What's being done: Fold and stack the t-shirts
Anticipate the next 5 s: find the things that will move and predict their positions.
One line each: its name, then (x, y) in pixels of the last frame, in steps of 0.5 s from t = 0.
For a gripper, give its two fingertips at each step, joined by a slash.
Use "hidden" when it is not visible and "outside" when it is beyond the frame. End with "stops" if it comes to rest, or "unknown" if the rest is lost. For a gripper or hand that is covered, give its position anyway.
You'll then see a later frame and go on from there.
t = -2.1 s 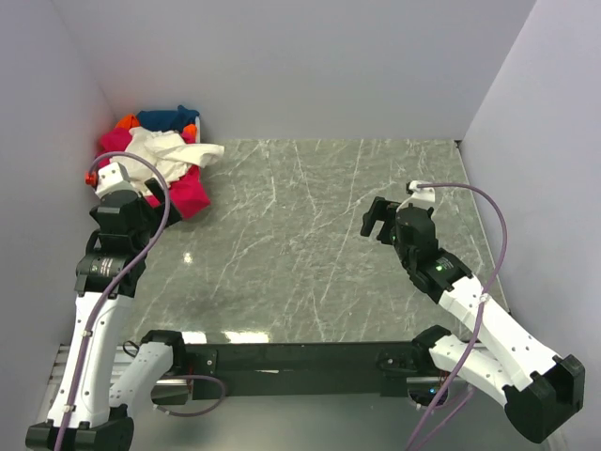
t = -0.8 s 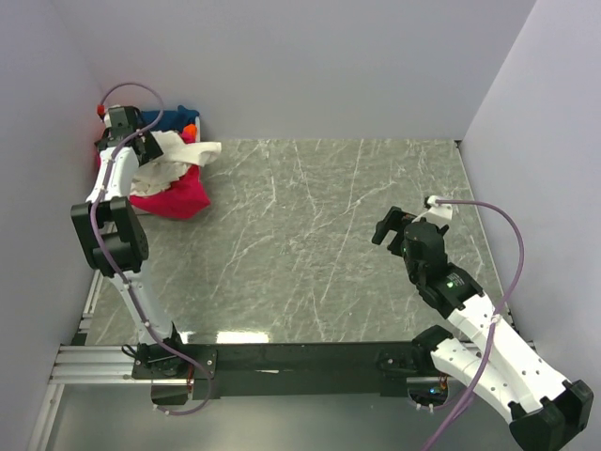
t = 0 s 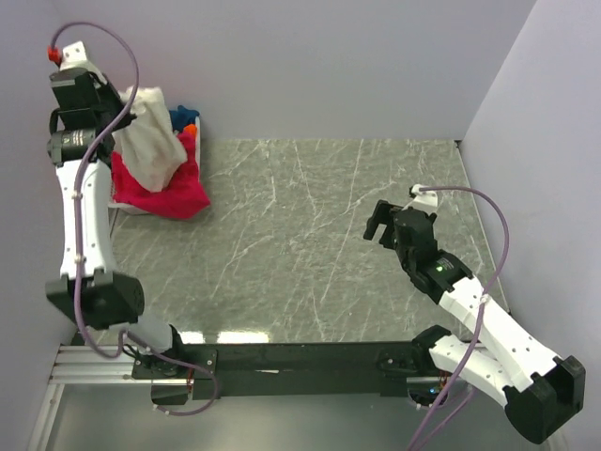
cream t-shirt: (148, 139) (211, 167) (285, 250) (286, 252) (286, 252) (286, 252) (286, 252) (286, 252) (294, 239) (303, 225) (324, 207)
robot's left gripper: (128, 107)/(128, 107) (205, 89)/(205, 89) (216, 209)/(244, 202) (222, 265)/(247, 257) (235, 293)/(257, 284) (243, 301)/(262, 295) (252, 297)/(265, 294) (258, 297)/(258, 297) (252, 275)/(252, 275) (225, 188)/(225, 188) (187, 76)/(187, 76)
robot's right gripper: (370, 220)/(400, 227) (367, 210)/(398, 217) (368, 224)/(397, 230) (341, 250)/(367, 252) (342, 260)/(368, 266) (342, 260)/(367, 267) (343, 257)/(368, 265) (344, 259)/(366, 266) (352, 265)/(353, 266) (378, 209)/(378, 209) (438, 120)/(438, 120)

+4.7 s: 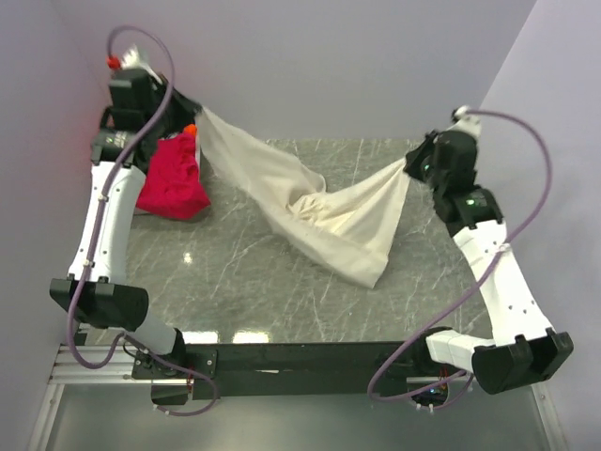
cream t-shirt: (310, 202) (337, 212) (344, 232) (338, 250) (338, 250) (334, 238) (328, 224) stops
robot's left gripper: (201, 105)/(201, 105) (186, 112)/(186, 112) (202, 192)/(202, 192) (205, 221)/(205, 221) (207, 223)/(207, 223) (203, 221)/(203, 221) (201, 193)/(201, 193) (200, 204)/(200, 204) stops
robot's right gripper: (411, 154)/(411, 154) (455, 121)/(455, 121) (427, 149)/(447, 159) (377, 241)/(402, 252) (363, 262)/(388, 272) (349, 231)/(374, 238) (343, 182)/(367, 188) (373, 268)/(398, 277) (382, 289)/(401, 298) (386, 291)/(398, 297) (391, 295)/(391, 295)

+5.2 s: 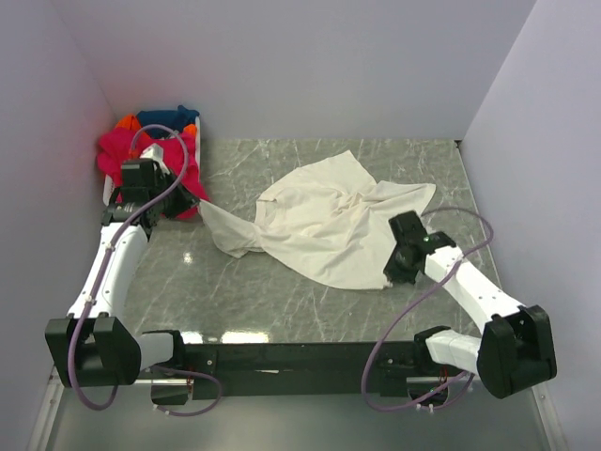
cream t-shirt: (325, 220) (311, 189) (341, 173) (414, 234) (401, 251) (399, 253) (399, 253) (399, 253) (375, 247) (322, 232) (317, 230)
robot's left gripper: (198, 199)/(198, 199) (186, 127)/(186, 127) (149, 77)/(149, 77) (145, 50)/(145, 50) (285, 211)/(296, 209) (307, 236)/(325, 234) (308, 247)/(328, 246) (317, 256)/(333, 257) (315, 248)/(315, 248) (248, 164)/(261, 161) (235, 232)/(253, 228)
robot's right gripper: (391, 279)/(391, 279) (409, 164)/(409, 164) (465, 123)/(465, 123) (481, 126)/(481, 126) (439, 181)/(439, 181) (438, 198)/(438, 198) (438, 202)/(438, 202) (437, 203)/(437, 203) (432, 211)/(432, 211) (408, 227)/(408, 227) (394, 232)/(394, 232)

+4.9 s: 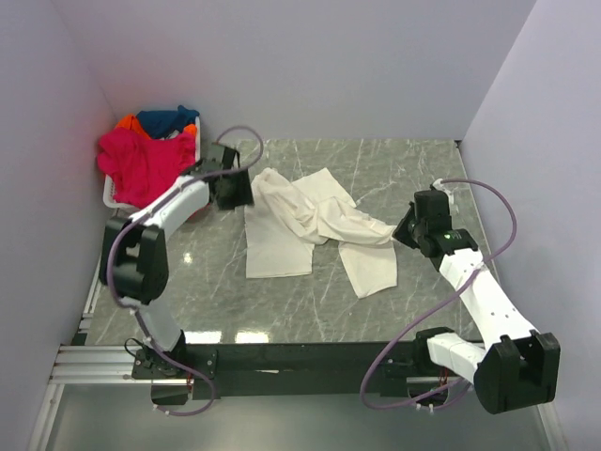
cream t-shirt: (317, 230) (317, 230) (317, 230) (317, 230) (319, 221) (323, 178) (311, 176) (297, 212) (308, 195) (306, 169) (292, 211)
robot's left gripper: (236, 209)/(254, 204) (237, 263)/(254, 260) (242, 272)/(254, 270) (252, 270)/(252, 270) (239, 225)/(239, 225) (197, 70)/(197, 70) (126, 31)/(126, 31) (135, 21)/(135, 21) (215, 82)/(215, 82) (150, 71)/(150, 71) (67, 48)/(67, 48)
robot's right gripper: (396, 232)/(396, 232) (392, 232)/(392, 232) (391, 236)/(391, 236) (391, 237)/(391, 237) (400, 224)/(400, 224) (426, 126)/(426, 126) (494, 120)/(494, 120) (503, 127)/(503, 127) (451, 144)/(451, 144) (499, 153)/(499, 153) (574, 158)/(574, 158)

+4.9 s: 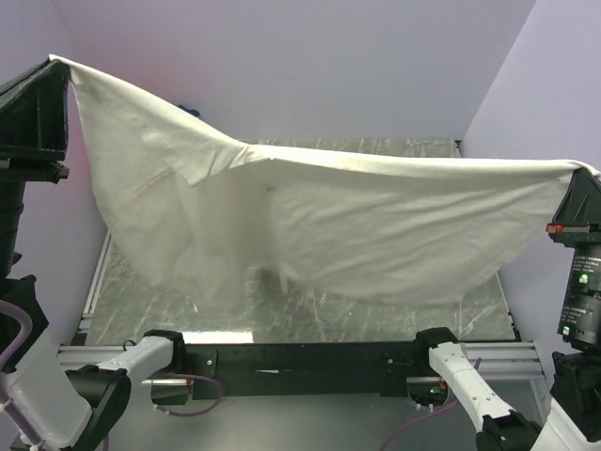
cream t-shirt: (293, 208) (285, 237) (304, 249) (316, 256) (316, 256) (317, 248) (318, 236) (318, 231) (319, 231) (320, 228) (322, 224)
robot's left gripper: (62, 53)/(62, 53) (216, 38)/(216, 38) (261, 151)/(285, 144) (245, 205)/(272, 197) (241, 230)/(268, 221) (240, 217)/(265, 207) (242, 189)/(267, 181) (239, 180)/(265, 172) (224, 230)/(251, 221) (228, 231)/(254, 220) (232, 204)/(258, 196)
robot's right gripper: (582, 160)/(582, 160) (472, 154)/(472, 154) (418, 186)/(443, 195) (388, 208)/(411, 218) (381, 227)/(403, 237) (380, 226)/(401, 236) (380, 212)/(400, 221) (380, 202)/(402, 211) (367, 243)/(390, 250) (362, 248)/(384, 257) (360, 232)/(381, 241)

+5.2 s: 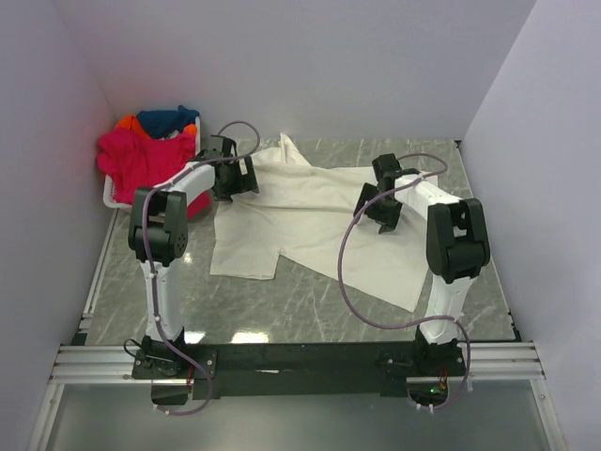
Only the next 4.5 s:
robot's left gripper: (232, 199)/(258, 191) (212, 218)/(241, 209) (195, 271)/(217, 261) (201, 272)/(216, 266) (209, 270)/(218, 267) (212, 263)/(212, 263) (215, 248)/(215, 248) (214, 249)/(214, 249) (213, 247)/(213, 247) (208, 249)/(208, 249)
robot's right gripper: (357, 223)/(379, 231) (357, 210)/(378, 219) (363, 225)/(385, 235) (367, 235)/(388, 246) (389, 259)/(410, 274) (408, 276)/(427, 295) (414, 293)/(428, 308) (409, 301)/(420, 312) (406, 307)/(410, 311) (402, 308)/(402, 308)

